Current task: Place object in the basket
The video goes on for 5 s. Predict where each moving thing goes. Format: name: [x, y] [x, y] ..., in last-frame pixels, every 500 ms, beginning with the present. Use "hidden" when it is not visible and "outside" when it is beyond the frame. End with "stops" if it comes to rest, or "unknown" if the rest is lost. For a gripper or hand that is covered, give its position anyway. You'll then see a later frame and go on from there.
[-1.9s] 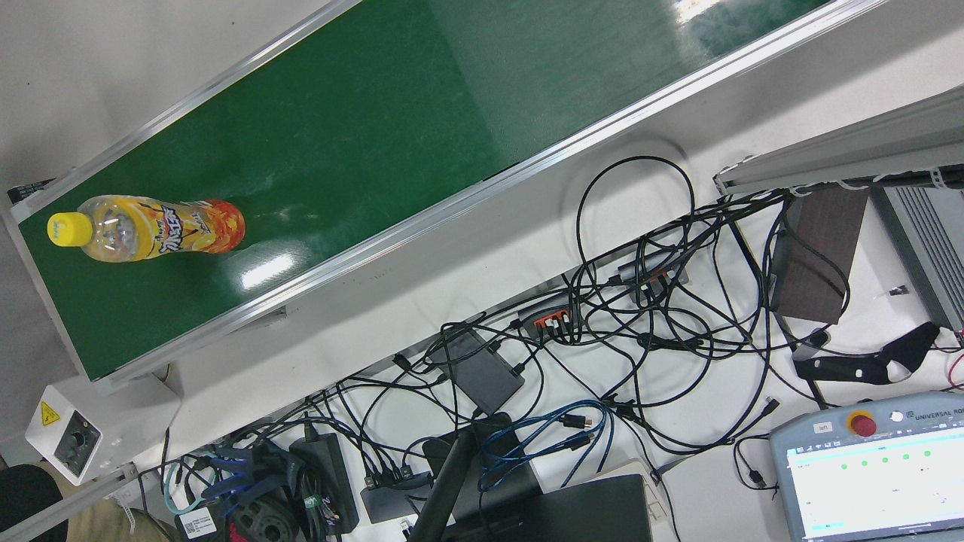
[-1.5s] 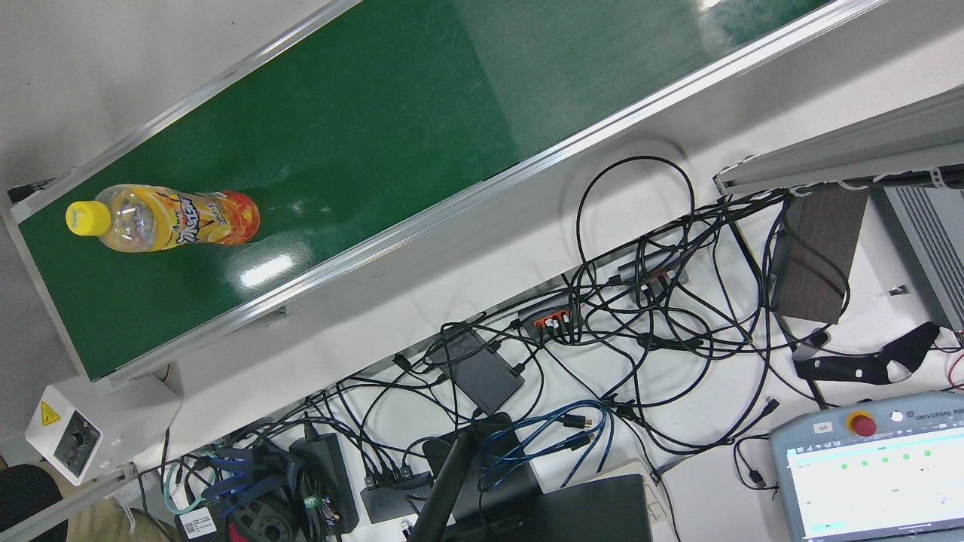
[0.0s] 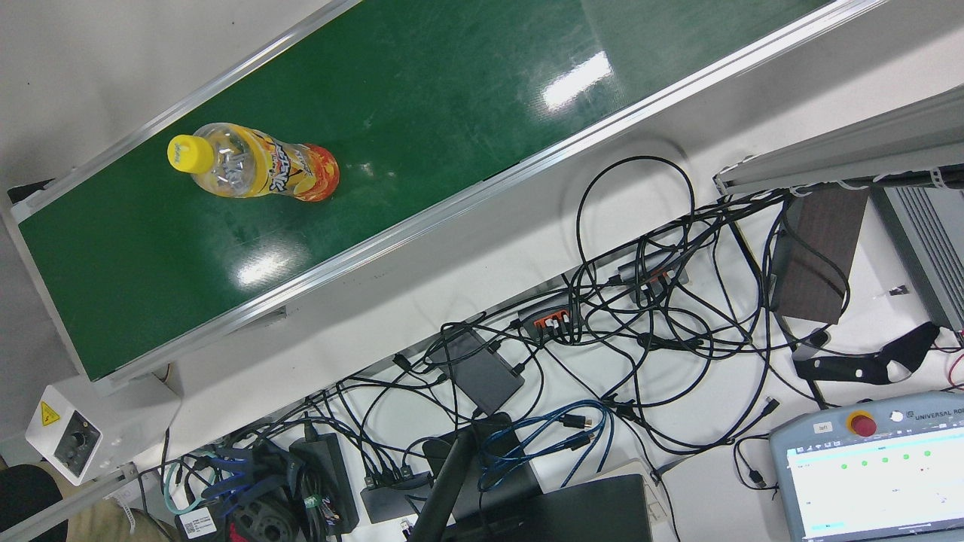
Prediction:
iced tea bottle with yellow cap: [258, 163] [299, 138] [340, 114] [381, 90] [421, 66] [462, 42] [510, 22] [558, 1] [608, 0] [657, 0] hidden

